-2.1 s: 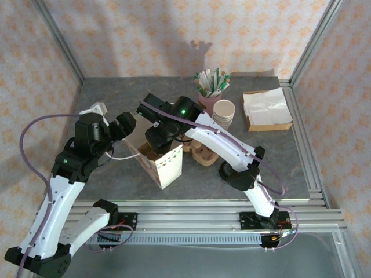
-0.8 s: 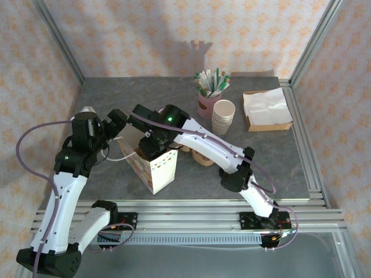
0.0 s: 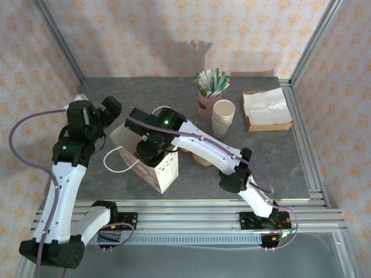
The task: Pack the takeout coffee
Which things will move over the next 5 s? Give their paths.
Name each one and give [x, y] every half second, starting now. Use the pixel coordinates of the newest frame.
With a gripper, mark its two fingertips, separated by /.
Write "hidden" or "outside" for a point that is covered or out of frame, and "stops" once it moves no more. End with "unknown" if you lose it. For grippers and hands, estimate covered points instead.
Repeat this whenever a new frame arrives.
robot's left gripper: [99, 119]/[114, 102] [103, 114]/[119, 101] [106, 114]/[123, 103] [107, 115]/[125, 105] [109, 116]/[126, 106] [109, 117]/[127, 107] [110, 117]/[127, 107] [111, 118]/[128, 108] stops
robot's right gripper: [147, 154]/[158, 146] [147, 157]/[158, 148] [150, 161]/[160, 151] [152, 162]/[162, 152] [152, 164]/[161, 154] [153, 166]/[162, 156] stops

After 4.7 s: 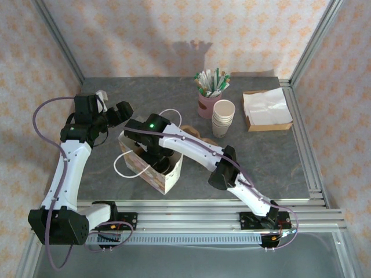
robot's right gripper: [154, 167]/[163, 158] [153, 167]/[162, 158] [149, 165]/[159, 156] [150, 166]/[160, 157] [151, 167]/[161, 158] [151, 168]/[161, 159] [152, 171]/[162, 162] [152, 171]/[162, 162] [151, 170]/[161, 160] [148, 166]/[161, 154] [146, 162]/[160, 149]

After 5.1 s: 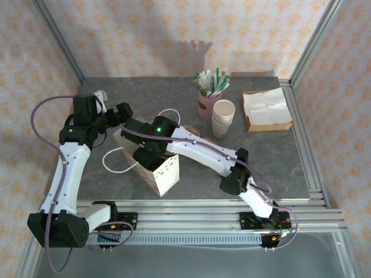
robot's left gripper: [110, 118]/[129, 110] [110, 118]/[129, 110] [110, 118]/[129, 110] [110, 118]/[129, 110] [110, 118]/[129, 110] [110, 118]/[129, 110] [109, 118]/[128, 110] [98, 119]/[118, 110] [102, 117]/[121, 110] stops
robot's right gripper: [145, 160]/[160, 147] [144, 154]/[160, 141] [146, 145]/[162, 132] [153, 135]/[170, 122] [180, 111]/[200, 103] [213, 93]/[231, 91] [239, 82]/[249, 86] [243, 86]/[245, 88] [244, 88]/[246, 91] [231, 91]/[234, 91] [226, 91]/[229, 92]

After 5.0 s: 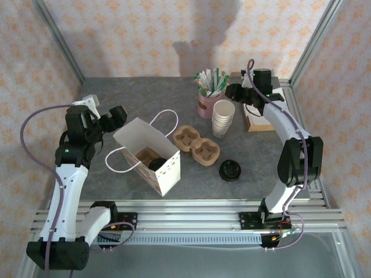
green wrapped straw: [218, 90] [218, 90] [218, 90] [218, 90] [218, 90] [218, 90] [219, 90] [222, 83] [225, 76] [223, 76] [198, 97]
robot's right gripper: [225, 91]/[229, 92] [223, 92]/[227, 93] [222, 89]/[227, 90] [220, 85]/[224, 86] [217, 84]/[222, 85] [218, 85]/[221, 86] [220, 84]/[222, 84] [221, 79]/[223, 79] [228, 72]/[228, 72] [248, 53]/[248, 53] [257, 56]/[257, 56]

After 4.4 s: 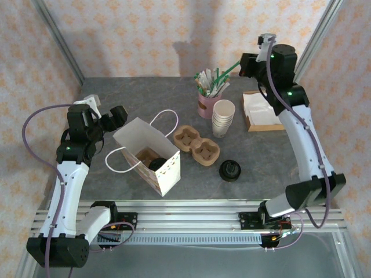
green wrapped straw: [228, 71] [203, 93] [178, 115] [157, 134] [154, 142] [150, 151] [160, 155] stops
robot's left gripper: [104, 117]/[122, 110] [104, 117]/[122, 110] [99, 117]/[118, 109] [98, 118]/[117, 109] [99, 118]/[117, 109] [108, 117]/[122, 112] [112, 113]/[122, 111] [133, 115]/[140, 117] [137, 117]/[144, 119] [134, 118]/[142, 123] [137, 123]/[145, 127]
robot's right gripper: [243, 56]/[243, 56] [260, 54]/[260, 54] [200, 84]/[200, 84] [163, 116]/[163, 116] [143, 124]/[143, 124] [138, 134]/[140, 132] [137, 134]/[144, 127] [173, 99]/[184, 93] [241, 89]/[253, 90] [267, 97]/[279, 103] [262, 99]/[271, 104]

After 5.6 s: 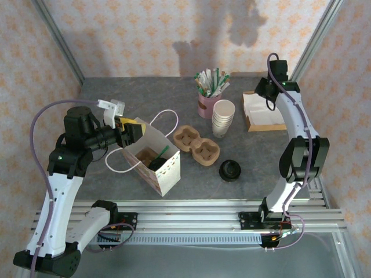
white napkin: [267, 107] [267, 107] [267, 107] [267, 107] [267, 107] [267, 107] [267, 107] [267, 105] [256, 98] [237, 89] [218, 81]
robot's right gripper: [261, 89]/[269, 93] [260, 89]/[269, 92] [259, 96]/[268, 98] [258, 98]/[267, 101] [266, 105]/[275, 108] [263, 108]/[271, 111] [266, 110]/[267, 111] [267, 108]/[267, 108] [269, 92]/[269, 92] [265, 82]/[265, 82] [224, 83]/[224, 83]

